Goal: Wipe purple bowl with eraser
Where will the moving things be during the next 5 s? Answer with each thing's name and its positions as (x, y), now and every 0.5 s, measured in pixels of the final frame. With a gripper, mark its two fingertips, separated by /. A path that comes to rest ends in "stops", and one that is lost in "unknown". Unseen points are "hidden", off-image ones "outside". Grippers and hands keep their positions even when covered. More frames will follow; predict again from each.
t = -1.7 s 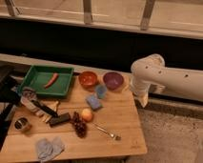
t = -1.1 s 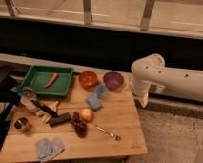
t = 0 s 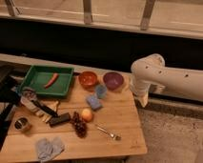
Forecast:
robot's right gripper: (125, 93)/(145, 105) (125, 93)/(145, 105) (119, 92)/(139, 103) (109, 91)/(129, 102) (103, 92)/(123, 103) (104, 90)/(123, 101) (96, 88)/(116, 99) (84, 91)/(105, 101) (77, 93)/(98, 102) (77, 94)/(98, 103) (64, 94)/(84, 102)

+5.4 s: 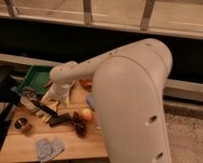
robot's right gripper: (47, 101)/(69, 107) (43, 105)/(66, 110) (46, 105)/(67, 110) (50, 107)/(70, 114) (50, 109)/(69, 117) (52, 110)/(71, 120) (55, 110)/(73, 121) (55, 111)/(72, 123) (58, 109)/(74, 122) (59, 105)/(74, 120) (57, 107)/(72, 121)

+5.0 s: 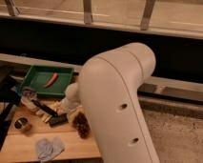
black eraser: (59, 120) (55, 121) (53, 122) (53, 117) (58, 106) (68, 97) (73, 94) (79, 92) (91, 88) (100, 84) (105, 79)
black-handled brush: (38, 104) (35, 104) (34, 105) (32, 102) (33, 99) (37, 98) (40, 99) (41, 99) stops
robot's right gripper: (57, 107)/(72, 121) (59, 111)/(68, 120) (62, 115)/(63, 116) (61, 112)/(62, 113) (63, 102)/(65, 103) (76, 92)/(77, 93) (82, 89)/(83, 90) (82, 89)/(83, 90) (92, 85)/(94, 86) (108, 81)/(109, 82) (115, 77)/(116, 78)

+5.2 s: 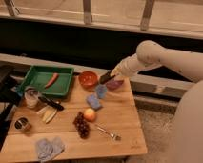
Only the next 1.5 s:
black eraser: (107, 77) (114, 76) (120, 75) (118, 76)
robot's right gripper: (115, 77)/(116, 78) (120, 76)/(121, 77) (127, 72)/(128, 73) (124, 76)/(124, 77)

